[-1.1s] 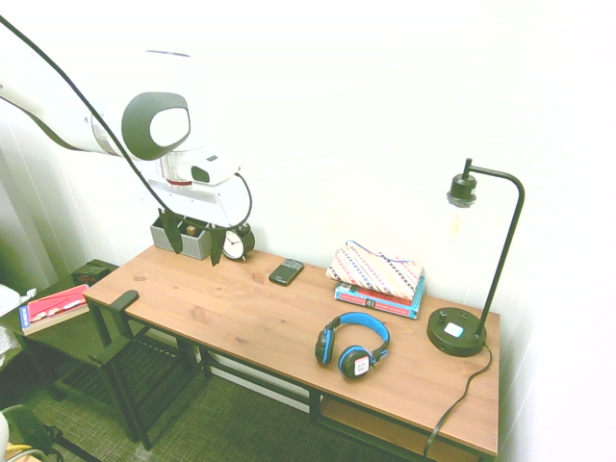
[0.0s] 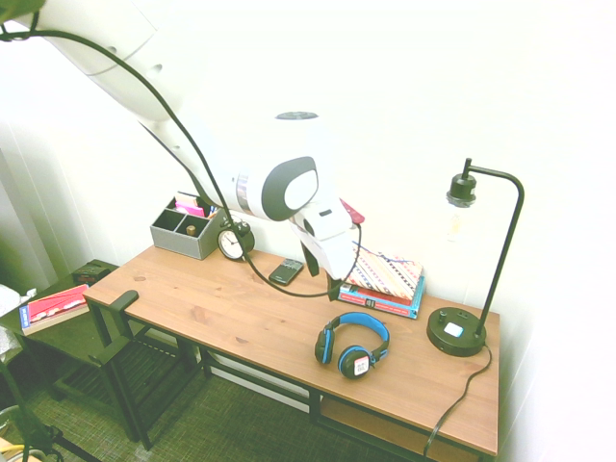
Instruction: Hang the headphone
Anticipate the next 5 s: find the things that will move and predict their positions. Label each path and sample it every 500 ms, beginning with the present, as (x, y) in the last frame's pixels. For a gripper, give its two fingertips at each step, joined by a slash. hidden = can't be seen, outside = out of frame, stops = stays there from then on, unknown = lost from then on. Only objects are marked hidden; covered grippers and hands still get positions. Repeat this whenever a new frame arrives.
blue and black headphones: (352, 345) (352, 345) (352, 345) (353, 345) (356, 347) (358, 345) (352, 331) (321, 314) (190, 288) (102, 286) (101, 331)
gripper: (334, 297)/(316, 275) (357, 324)/(341, 299) (368, 327)/(352, 303) (372, 327)/(357, 303) (372, 333)/(360, 314) (370, 330)/(363, 319) (358, 320)/(358, 319) (308, 261)/(308, 261) (148, 234)/(148, 234) (71, 268)/(71, 268) (75, 317)/(74, 316)

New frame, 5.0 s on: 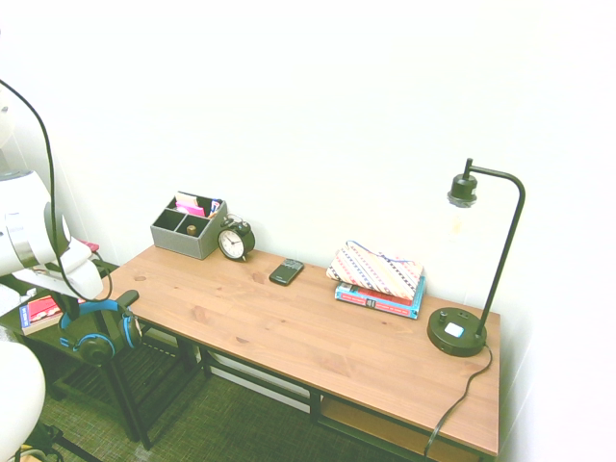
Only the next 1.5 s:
blue and black headphones: (101, 331) (97, 354) (103, 365) (110, 371)
gripper: (75, 317)/(74, 316) (72, 341)/(72, 340) (79, 351)/(78, 350) (81, 353)/(79, 352)

